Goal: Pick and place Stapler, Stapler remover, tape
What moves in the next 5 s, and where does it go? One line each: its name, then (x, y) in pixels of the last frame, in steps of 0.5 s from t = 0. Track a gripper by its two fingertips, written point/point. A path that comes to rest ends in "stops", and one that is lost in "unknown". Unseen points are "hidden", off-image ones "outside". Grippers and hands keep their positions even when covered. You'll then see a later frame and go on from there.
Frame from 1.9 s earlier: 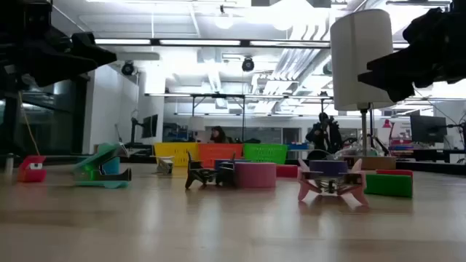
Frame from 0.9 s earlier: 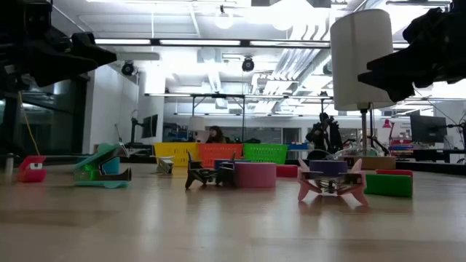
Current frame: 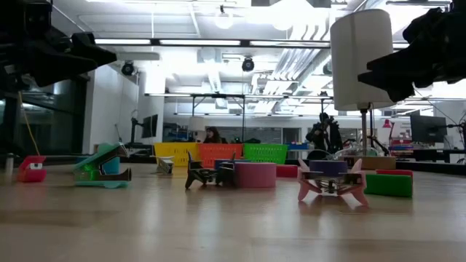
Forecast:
robot's right gripper: (366, 70)/(358, 80) (366, 70)/(358, 80) (364, 70)/(357, 77) (363, 61)/(356, 73) (358, 67)/(355, 80) (352, 94)/(356, 108) (338, 108)/(348, 118) (319, 130)/(334, 136) (327, 150)/(344, 152) (330, 159)/(349, 160) (333, 159)/(352, 160)

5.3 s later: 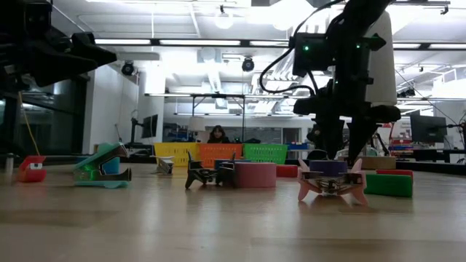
purple tape roll: (328, 170) (332, 170) (336, 170) (293, 149) (261, 110) (265, 124) (266, 142) (266, 153) (266, 156) stops
robot's right gripper: (333, 159)/(351, 160) (337, 177)/(354, 176) (343, 175)/(346, 175) (294, 153)/(296, 154) (266, 112)/(268, 112) (269, 131)/(271, 130) (268, 138)/(270, 138) (266, 143)/(269, 143) (266, 145)/(272, 144) (262, 135)/(271, 135) (242, 124)/(247, 127)

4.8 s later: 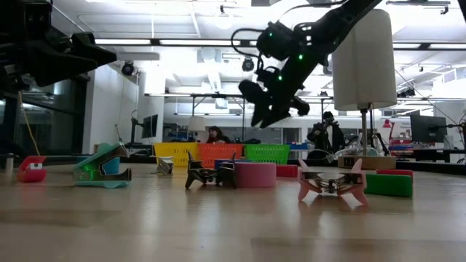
blue tape roll: (232, 168) (232, 168) (232, 168) (232, 168) (232, 168) (232, 168) (233, 168) (234, 168) (243, 162) (254, 150) (263, 133)
robot's right gripper: (251, 125)/(259, 127) (235, 120)/(237, 122) (230, 128)/(230, 129) (229, 133)/(230, 135) (232, 140)/(232, 141) (234, 132)/(233, 133) (237, 165)/(233, 163) (240, 173)/(236, 170) (241, 173)/(240, 173) (248, 143)/(248, 142) (257, 134)/(259, 134)

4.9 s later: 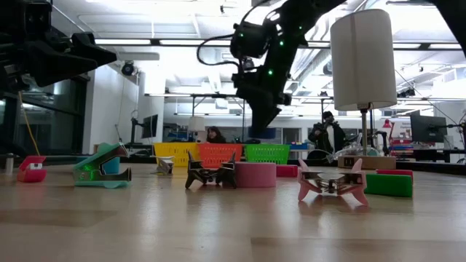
blue tape roll: (262, 133) (265, 133) (263, 134) (264, 136) (265, 140) (266, 147) (266, 151) stops
robot's right gripper: (255, 135)/(257, 134) (260, 135)/(262, 134) (256, 135)/(258, 135) (258, 137)/(259, 137) (259, 137)/(261, 137) (259, 138)/(264, 138) (260, 136)/(266, 136) (248, 120)/(253, 123) (242, 108)/(243, 113) (239, 112)/(240, 115) (241, 130)/(244, 132)

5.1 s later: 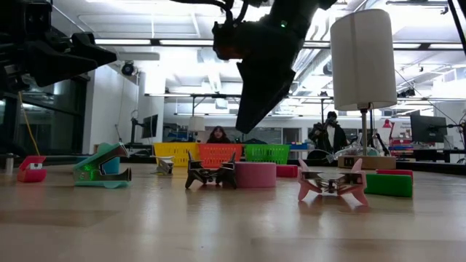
pink tape roll: (254, 175) (254, 175) (254, 175) (256, 175) (253, 156) (254, 139) (265, 131) (261, 129) (261, 130) (263, 134) (267, 138)
robot's right gripper: (240, 130)/(244, 132) (247, 170)/(256, 168) (247, 171)/(262, 171) (255, 175)/(264, 175) (249, 160)/(252, 160) (259, 134)/(261, 134) (273, 126)/(274, 125) (265, 124)/(266, 123) (265, 126)/(266, 125) (271, 128)/(272, 127) (271, 137)/(273, 136)

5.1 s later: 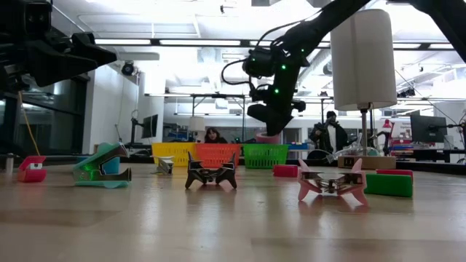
pink tape roll: (267, 139) (269, 143) (269, 151) stops
robot's right gripper: (271, 139)/(273, 138) (269, 140)/(274, 139) (266, 132)/(273, 131) (234, 107)/(239, 108) (211, 87)/(215, 89) (250, 105)/(254, 105) (289, 152)/(294, 149) (286, 167)/(293, 166) (288, 180)/(292, 178) (287, 180)/(289, 178) (273, 174)/(274, 174)

